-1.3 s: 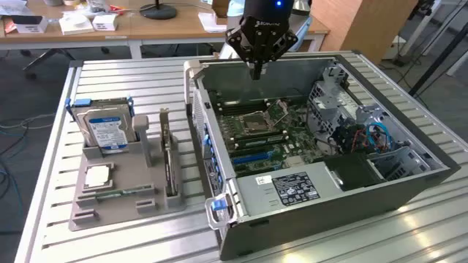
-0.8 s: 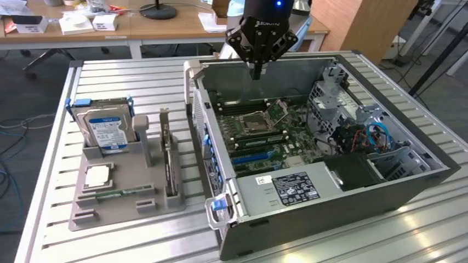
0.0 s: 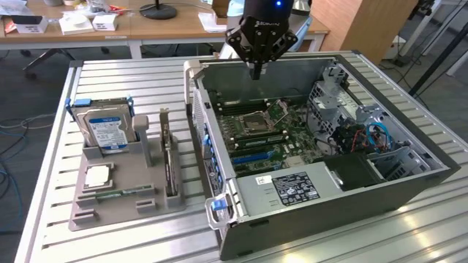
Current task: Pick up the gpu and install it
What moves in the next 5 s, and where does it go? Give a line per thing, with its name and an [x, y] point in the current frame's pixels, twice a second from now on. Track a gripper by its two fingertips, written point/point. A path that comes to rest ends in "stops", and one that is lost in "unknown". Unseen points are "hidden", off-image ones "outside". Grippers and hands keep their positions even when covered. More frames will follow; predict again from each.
gripper: [253, 78]/[253, 78] [251, 79]/[251, 79] [242, 80]/[241, 80] [230, 81]/[230, 81] [220, 82]/[220, 82] [208, 83]/[208, 83] [198, 85]/[198, 85] [190, 86]/[189, 86] [180, 87]/[180, 87] [172, 89]/[172, 89] [168, 90]/[168, 90]

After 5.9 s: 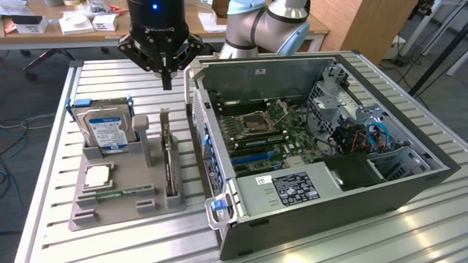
gripper: [168, 90]/[168, 90] [168, 93]/[168, 93] [169, 99]/[169, 99] [169, 104]/[169, 104] [169, 109]/[169, 109] [169, 111]/[169, 111] [169, 111]/[169, 111] [169, 111]/[169, 111] [172, 111]/[166, 112] [177, 111]/[161, 112] [177, 112]/[161, 113]

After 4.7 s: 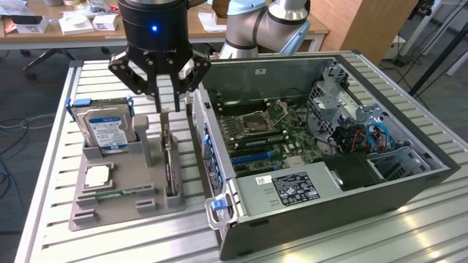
gripper: [177, 111]/[161, 112] [177, 114]/[161, 115] [178, 117]/[162, 119] [178, 121]/[163, 122] [178, 124]/[163, 126] [179, 126]/[163, 127] [179, 127]/[164, 128] [179, 130]/[164, 131] [179, 133]/[164, 135] [179, 137]/[165, 138] [179, 138]/[165, 139]

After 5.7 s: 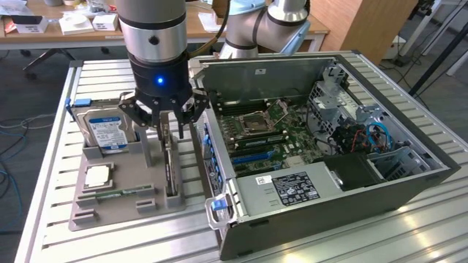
gripper: [180, 138]/[164, 139] [180, 138]/[162, 140] [178, 139]/[160, 141] [178, 139]/[160, 141] [179, 143]/[161, 145] [179, 146]/[161, 148] [180, 149]/[162, 151] [180, 152]/[163, 154] stops

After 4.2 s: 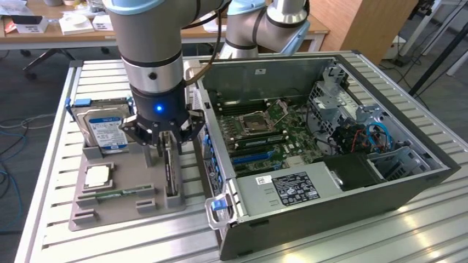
gripper: [180, 153]/[163, 155] [180, 154]/[162, 156] [179, 154]/[162, 156] [179, 157]/[162, 159] [179, 158]/[163, 160] [179, 159]/[162, 161] [178, 159]/[161, 161] [178, 162]/[162, 164] stops

